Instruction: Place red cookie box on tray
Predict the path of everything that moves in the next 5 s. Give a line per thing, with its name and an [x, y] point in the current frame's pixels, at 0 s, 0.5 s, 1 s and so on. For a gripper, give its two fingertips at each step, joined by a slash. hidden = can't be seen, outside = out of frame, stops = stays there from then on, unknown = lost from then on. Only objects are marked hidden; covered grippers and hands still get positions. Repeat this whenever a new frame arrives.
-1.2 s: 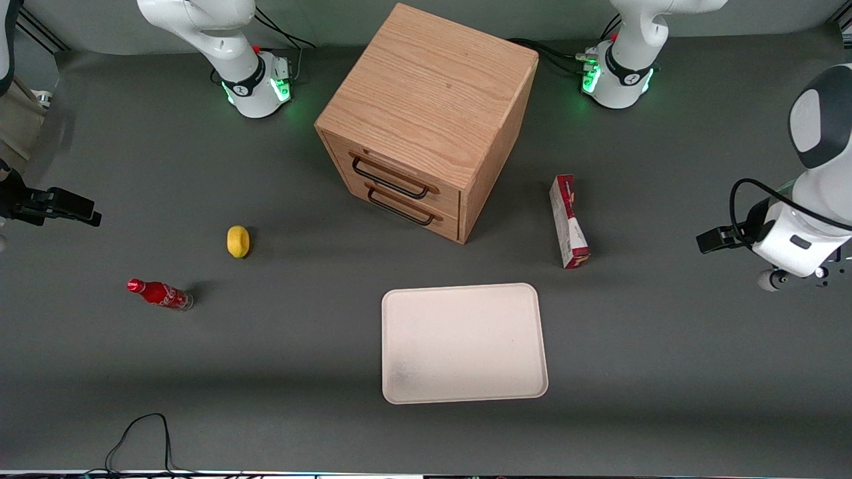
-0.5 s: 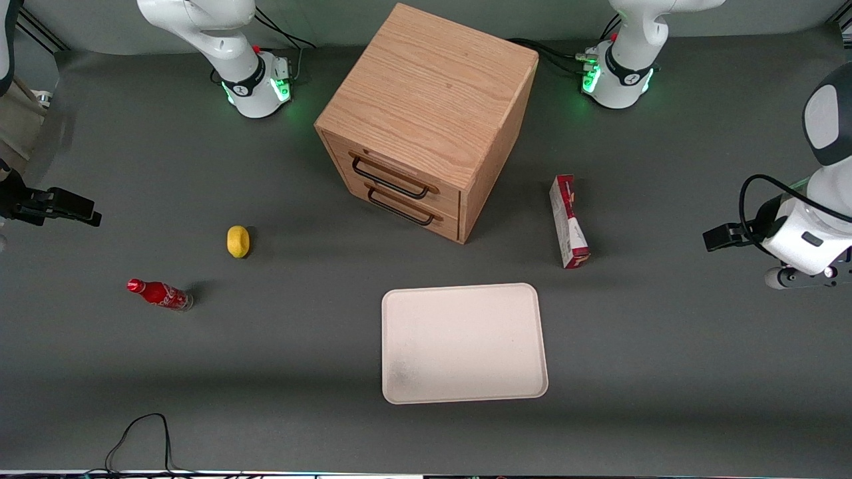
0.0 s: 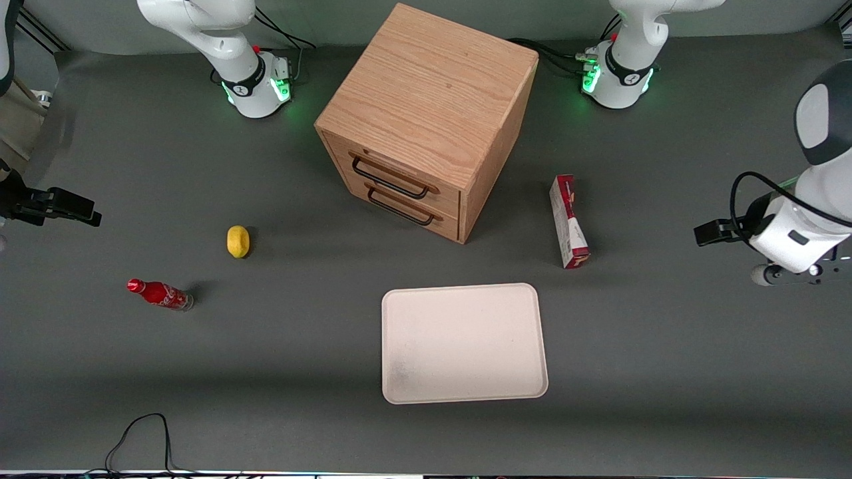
red cookie box: [570, 222] [570, 222] [570, 222] [570, 222] [570, 222] [570, 222] [569, 222] [593, 219] [637, 216] [678, 216] [587, 265]
gripper: [700, 241]/[753, 235] [618, 232]/[668, 227] [597, 198]/[646, 192] [577, 183]/[620, 180] [554, 207]/[590, 206] [547, 216]/[581, 215] [560, 220]/[573, 220] [578, 223]/[579, 223] [653, 203]/[654, 203] [673, 214]/[675, 214] [578, 267]/[580, 267]

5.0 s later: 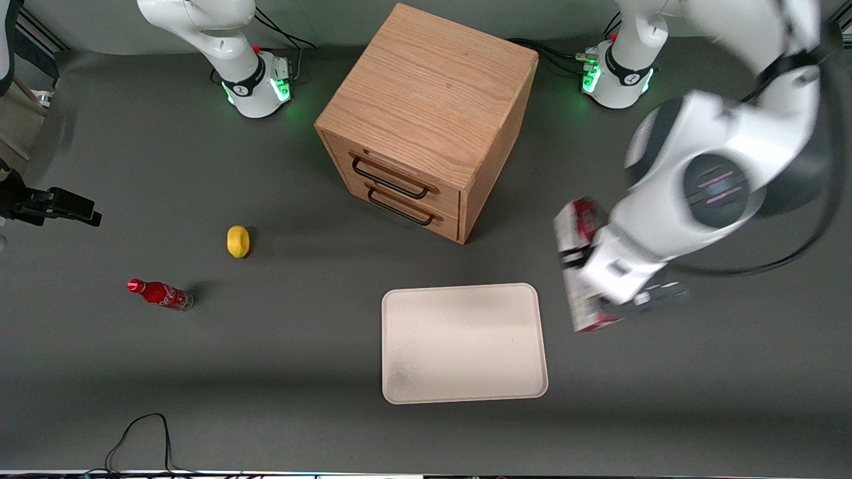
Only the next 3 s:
red cookie box: [587, 265] [560, 297] [534, 329] [525, 343] stops
gripper: [578, 267]/[580, 267] [513, 322]/[514, 321] [518, 336]/[519, 336] [526, 343]/[527, 343] [525, 343]/[527, 343] [510, 347]/[543, 339] [521, 329]/[562, 320]

